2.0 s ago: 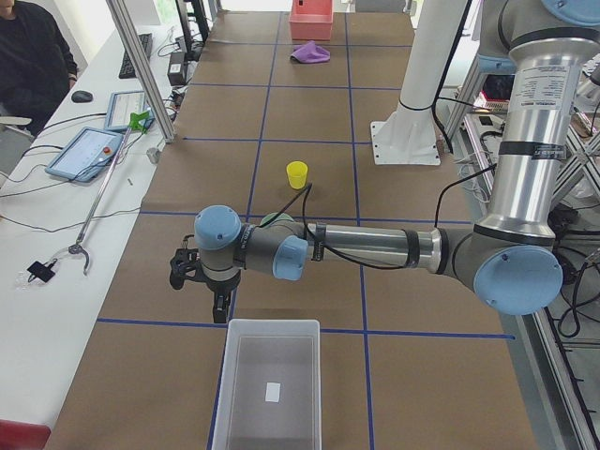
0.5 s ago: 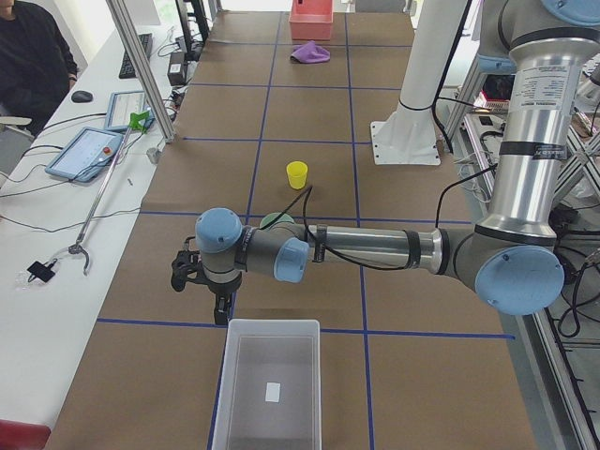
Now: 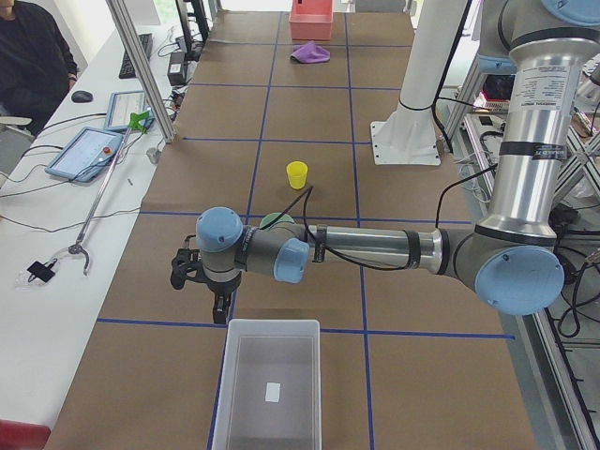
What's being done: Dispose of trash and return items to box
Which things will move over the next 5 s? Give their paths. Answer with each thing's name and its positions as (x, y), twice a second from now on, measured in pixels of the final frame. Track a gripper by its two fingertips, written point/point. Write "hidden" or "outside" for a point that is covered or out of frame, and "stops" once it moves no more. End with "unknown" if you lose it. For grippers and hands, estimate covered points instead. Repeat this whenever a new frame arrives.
light green bowl: (277, 230) (277, 230) (277, 230) (277, 230) (277, 230) (277, 230) (277, 230) hidden hidden (255, 310) (264, 329)
robot's left gripper: (223, 318)/(229, 285) (213, 305)/(219, 272) (212, 257)/(215, 229) (248, 241)/(249, 216) (268, 246)/(268, 223) (269, 253)/(270, 233) (272, 242)/(272, 241) (262, 232)/(262, 231) (247, 270)/(247, 269) (258, 341)/(258, 340) (272, 373)/(272, 372)

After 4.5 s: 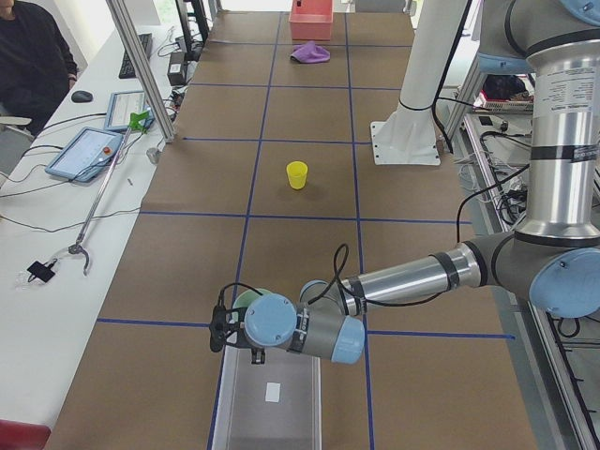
light green bowl: (255, 309) (263, 329) (272, 348) hidden hidden hidden (277, 359) (278, 364) (279, 370) stops
robot's left gripper: (257, 340)/(257, 339) (271, 372)/(271, 371) (277, 383)/(277, 382) (275, 387)/(275, 385) (261, 393)/(261, 392) (259, 380)/(259, 379) (277, 383)/(277, 382) (278, 391)/(277, 372) (262, 370)/(263, 334) (247, 299)/(247, 265) (250, 229)/(248, 200)

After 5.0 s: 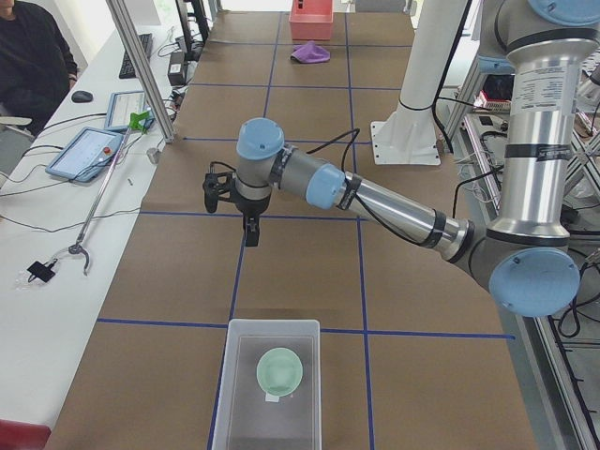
yellow cup: (297, 174) (297, 174) (297, 174) (297, 174) (297, 174) (294, 171) (285, 163) (273, 167) (253, 217) (236, 268) (227, 322)
robot's left gripper: (251, 225)/(248, 197) (265, 186)/(260, 163) (290, 179)/(284, 159) (303, 188)/(298, 169) (303, 188)/(298, 172) (298, 180)/(298, 179) (294, 163)/(294, 162) (276, 170)/(276, 169) (252, 225)/(252, 225) (226, 282)/(227, 281) (212, 346)/(212, 345)

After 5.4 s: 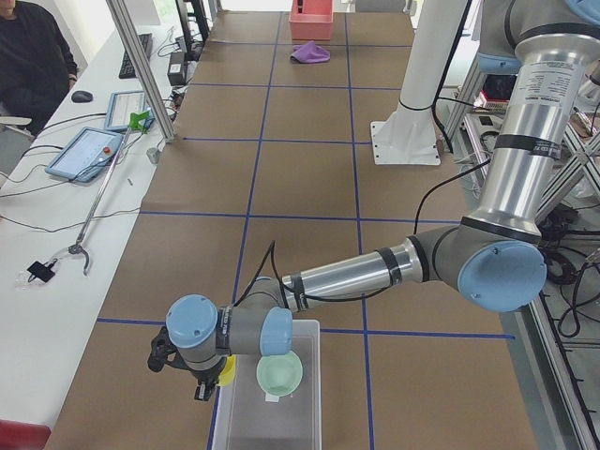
light green bowl: (279, 371) (272, 369) (265, 367) hidden hidden hidden hidden (265, 367) stops
yellow cup: (220, 368) (224, 377) (228, 385) (233, 389) (238, 392) (242, 396) (243, 403) stops
clear plastic box: (270, 389) (261, 389) (252, 388) stops
robot's left gripper: (215, 381)/(215, 380) (227, 404)/(227, 403) (225, 397)/(225, 396) (227, 399)/(228, 398) (238, 409)/(238, 408) (241, 412)/(241, 410) (237, 430)/(244, 402) (218, 424)/(230, 384) (191, 367)/(202, 329) (192, 295)/(198, 262) (200, 275)/(204, 244)
robot's right gripper: (300, 16)/(300, 10) (300, 17)/(300, 10) (300, 17)/(300, 10) (300, 17)/(300, 10) (301, 17)/(301, 10) (301, 17)/(301, 11) (301, 17)/(301, 11) (301, 17)/(301, 11) (301, 17)/(301, 11) (299, 22)/(300, 15) (305, 40)/(305, 32)

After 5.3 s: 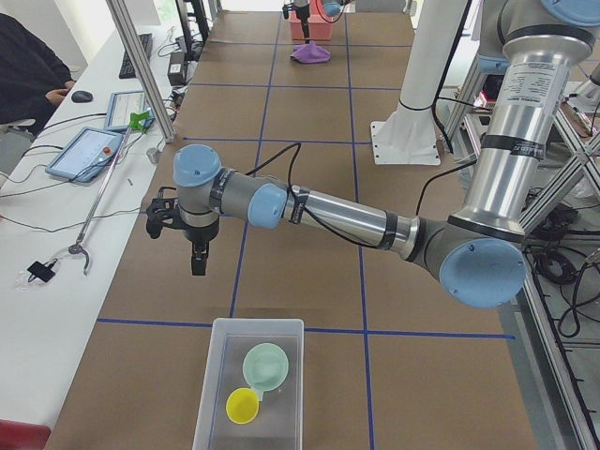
purple cloth: (310, 53) (308, 52) (306, 50) (305, 38) (305, 17) (309, 8) (314, 6) (314, 13) (312, 20) stops
robot's left gripper: (201, 272)/(205, 242) (201, 270)/(206, 239) (202, 270)/(206, 240) (201, 269)/(206, 238) (201, 266)/(206, 236) (202, 265)/(206, 235) (203, 267)/(207, 236) (203, 268)/(207, 237) (205, 268)/(211, 238) (213, 280)/(224, 250) (236, 305)/(243, 273)
robot's right gripper: (308, 50)/(306, 41) (309, 57)/(307, 49) (305, 55)/(305, 54) (299, 34)/(299, 34) (301, 6)/(301, 6) outside outside outside outside outside (300, 7)/(302, 1)

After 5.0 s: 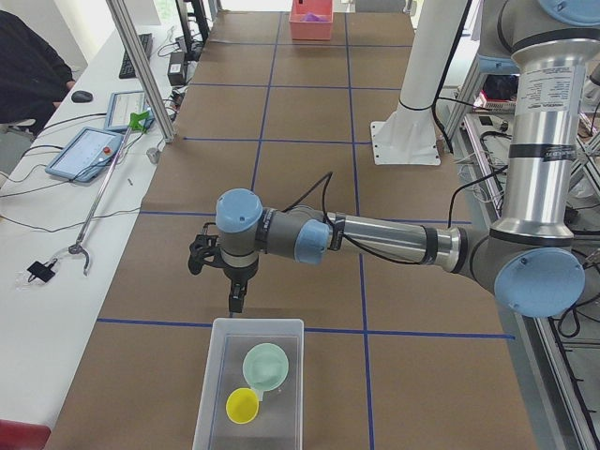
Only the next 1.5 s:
robot's left gripper: (237, 307)/(244, 275) (252, 325)/(256, 291) stops

